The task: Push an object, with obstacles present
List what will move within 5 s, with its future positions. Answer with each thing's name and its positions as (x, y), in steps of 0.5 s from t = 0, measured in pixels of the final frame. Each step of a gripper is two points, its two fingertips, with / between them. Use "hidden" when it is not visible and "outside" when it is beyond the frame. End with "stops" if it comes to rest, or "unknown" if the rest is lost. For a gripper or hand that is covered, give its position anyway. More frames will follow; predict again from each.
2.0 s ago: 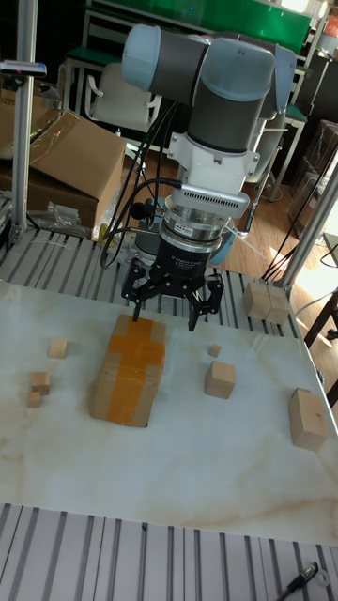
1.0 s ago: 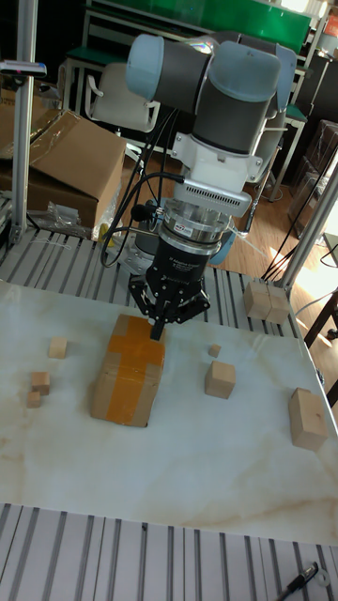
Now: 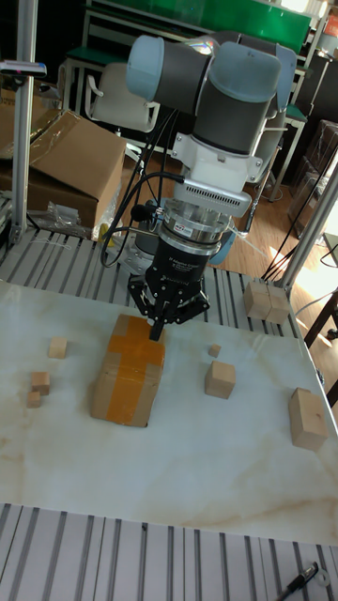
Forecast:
black two-finger gripper: (152, 339)/(156, 340) (152, 339)/(157, 340) (153, 340)/(158, 341) (161, 349)/(166, 350) (159, 352)/(164, 353) (141, 347)/(146, 348) (123, 342)/(127, 343) (101, 339)/(106, 340) (71, 337)/(76, 338) (50, 334)/(55, 335) (36, 331)/(40, 332)

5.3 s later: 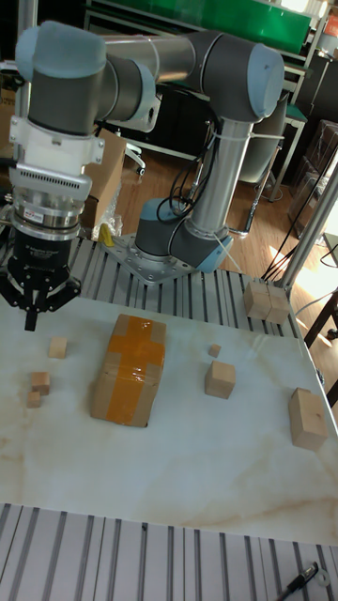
small reddish-brown wooden cube: (41, 383) (41, 383) (41, 383) (41, 383) (41, 383) (41, 383) (41, 383) (41, 383) (41, 383) (41, 383) (48, 384)
black two-finger gripper: (27, 330)/(32, 330) (25, 339)/(30, 340) (20, 348)/(25, 348) (9, 360)/(13, 360) (5, 369)/(9, 370) (12, 376)/(16, 376) (19, 383)/(24, 383) (24, 386)/(28, 387) (23, 386)/(27, 386) (22, 385)/(27, 386) (31, 386)/(35, 387)

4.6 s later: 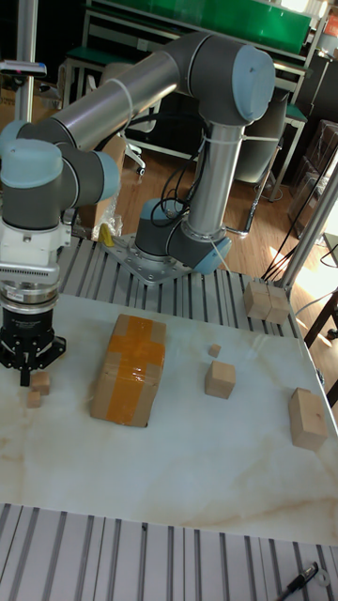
small reddish-brown wooden cube: (41, 383) (50, 385) (59, 387) (66, 388) (67, 389) (67, 389) (67, 389) (67, 389) (67, 389) (67, 389) (67, 391)
black two-finger gripper: (22, 385)/(27, 386) (33, 387)/(38, 387) (44, 388)/(48, 388) (49, 387)/(54, 387) (47, 382)/(52, 382) (51, 375)/(55, 375) (53, 373)/(57, 373) (55, 372)/(59, 372) (57, 370)/(61, 370) (61, 372)/(65, 372) (63, 376)/(67, 376)

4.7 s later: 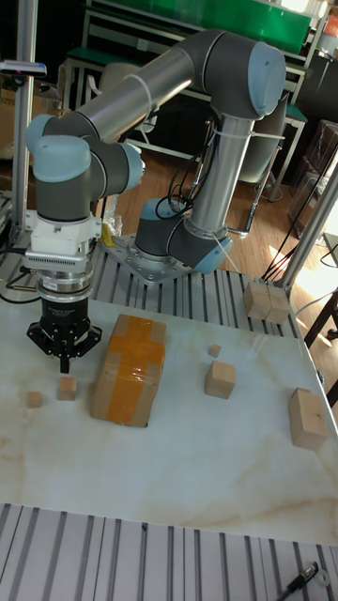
small reddish-brown wooden cube: (67, 389) (68, 393) (68, 398) (69, 402) stops
black two-finger gripper: (62, 372)/(67, 372) (63, 379)/(67, 379) (63, 385)/(68, 385) (64, 390)/(68, 390) (65, 388)/(69, 388) (66, 386)/(70, 386) (67, 385)/(71, 385) (67, 390)/(71, 390) (65, 388)/(69, 388) (63, 387)/(67, 387) (62, 388)/(66, 388)

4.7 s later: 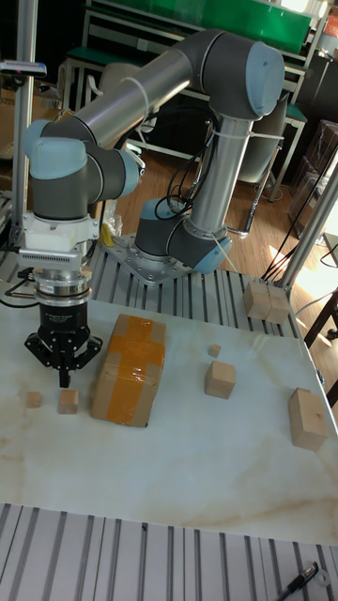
small reddish-brown wooden cube: (69, 402) (69, 402) (69, 402) (70, 407) (71, 414) (72, 422) (72, 429) stops
black two-finger gripper: (62, 387)/(66, 387) (63, 388)/(67, 388) (63, 390)/(67, 390) (64, 395)/(69, 395) (66, 405)/(70, 405) (67, 416)/(72, 416) (68, 427)/(73, 427) (68, 427)/(73, 427) (67, 424)/(72, 424) (65, 422)/(70, 422) (63, 418)/(68, 418)

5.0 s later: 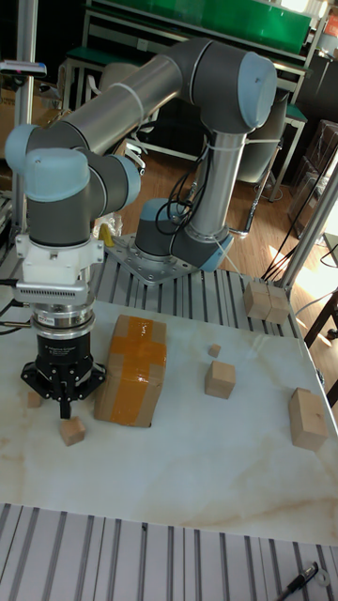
small reddish-brown wooden cube: (72, 431) (72, 431) (72, 431) (72, 431) (72, 431) (74, 433) (77, 438) (81, 443) (81, 444) (81, 444) (84, 446)
black two-finger gripper: (63, 418)/(68, 418) (60, 416)/(65, 416) (58, 415)/(62, 415) (59, 416)/(64, 416) (60, 417)/(65, 417) (62, 420)/(67, 420) (66, 427)/(71, 427) (70, 433)/(75, 433) stops

